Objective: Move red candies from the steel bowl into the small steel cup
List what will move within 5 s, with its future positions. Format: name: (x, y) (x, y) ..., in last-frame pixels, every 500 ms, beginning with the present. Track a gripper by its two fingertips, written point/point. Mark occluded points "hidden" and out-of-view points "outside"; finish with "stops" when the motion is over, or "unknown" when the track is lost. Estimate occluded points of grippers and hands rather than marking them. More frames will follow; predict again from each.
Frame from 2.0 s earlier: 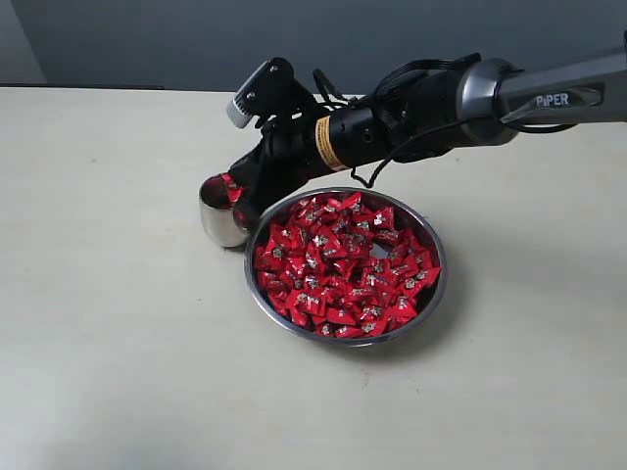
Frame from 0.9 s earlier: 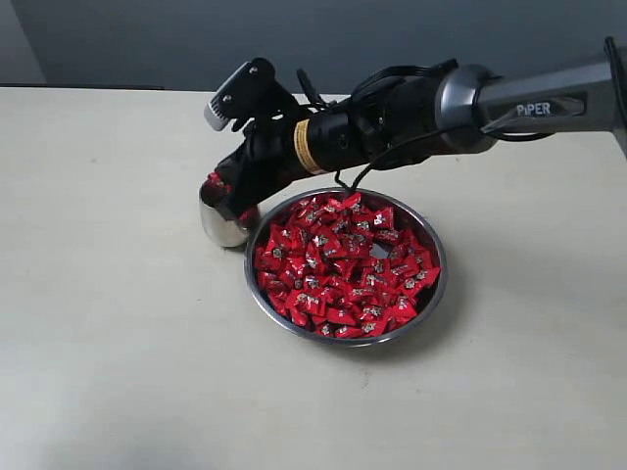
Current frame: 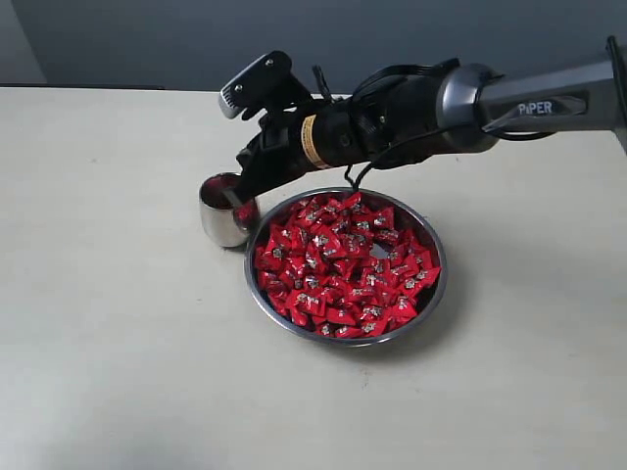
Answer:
robot's right gripper: (240, 161)/(241, 160) (333, 162)/(334, 161) (390, 225)/(390, 225) (371, 235)/(371, 235) (368, 269)/(375, 261) (356, 300)/(369, 280) (350, 296)/(363, 276) (352, 299)/(367, 279) (346, 308)/(360, 286) (345, 303)/(360, 281) (345, 308)/(360, 287)

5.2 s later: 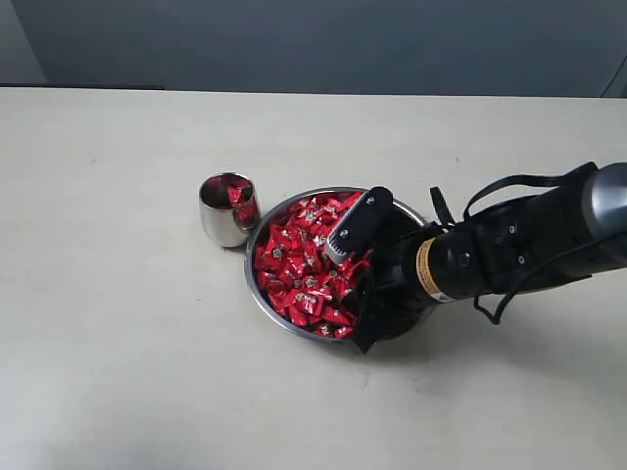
red wrapped candy: (353, 292) hidden hidden hidden (306, 147) (245, 154) (220, 171) (222, 191) (218, 202) stops
robot's right gripper: (344, 307)/(360, 285) (352, 296)/(353, 295) (349, 269)/(350, 268) (342, 215)/(342, 215) (296, 136)/(296, 135) (234, 156)/(235, 156) (226, 174)/(226, 174) (220, 187)/(236, 173) (224, 185)/(241, 171) (231, 133)/(231, 133) (350, 154)/(350, 154)

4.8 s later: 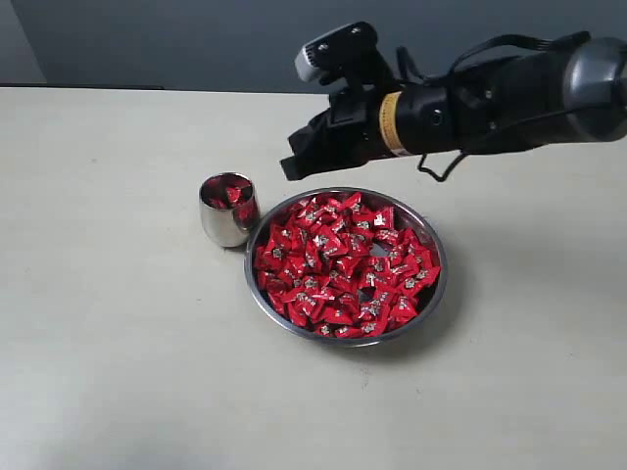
robot's right gripper: (294, 140)/(294, 140) (399, 202)/(399, 202) (380, 225)/(380, 225) (363, 234)/(363, 233) (355, 236)/(356, 236) (330, 223)/(330, 223) (326, 219)/(326, 219) (312, 230)/(312, 230) (302, 242)/(326, 224) (299, 242)/(324, 229) (295, 260)/(320, 243)

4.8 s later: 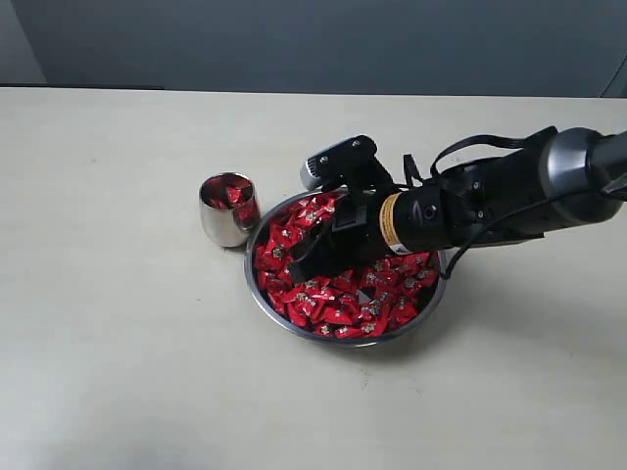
robot's right gripper: (292, 255)/(317, 239) (300, 260)/(325, 243) (297, 251)/(319, 238) (300, 271)/(321, 258) (311, 248)/(322, 241) (302, 183)/(314, 177) (242, 146)/(254, 140) (216, 172)/(227, 166) (213, 175)/(228, 166) (214, 175)/(230, 166) (239, 172)/(239, 172)

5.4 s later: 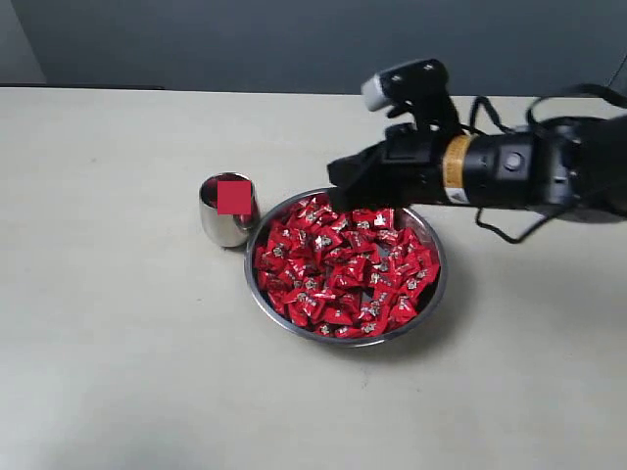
robot's right gripper: (333, 175)/(333, 175) (399, 227)/(399, 227) (397, 226)/(398, 226) (394, 240)/(394, 240) (388, 224)/(388, 224) (356, 230)/(356, 230) (347, 233)/(369, 213) (336, 231)/(358, 214) (344, 247)/(367, 230) (349, 241)/(362, 232) (358, 206)/(372, 197)

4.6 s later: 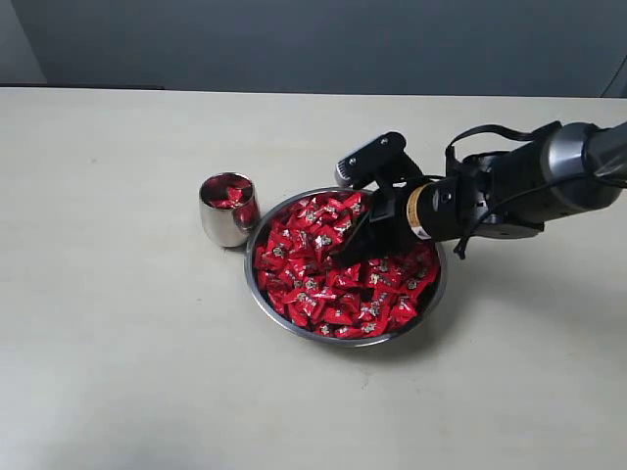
robot's right gripper: (350, 238)/(362, 229) (355, 200)/(369, 191) (290, 115)/(306, 109) (223, 148)/(235, 140) (208, 178)/(220, 170) (205, 180)/(226, 166) (218, 169)/(218, 169) (306, 127)/(306, 127) (409, 145)/(409, 145) (432, 150)/(432, 150) (379, 116)/(380, 116)

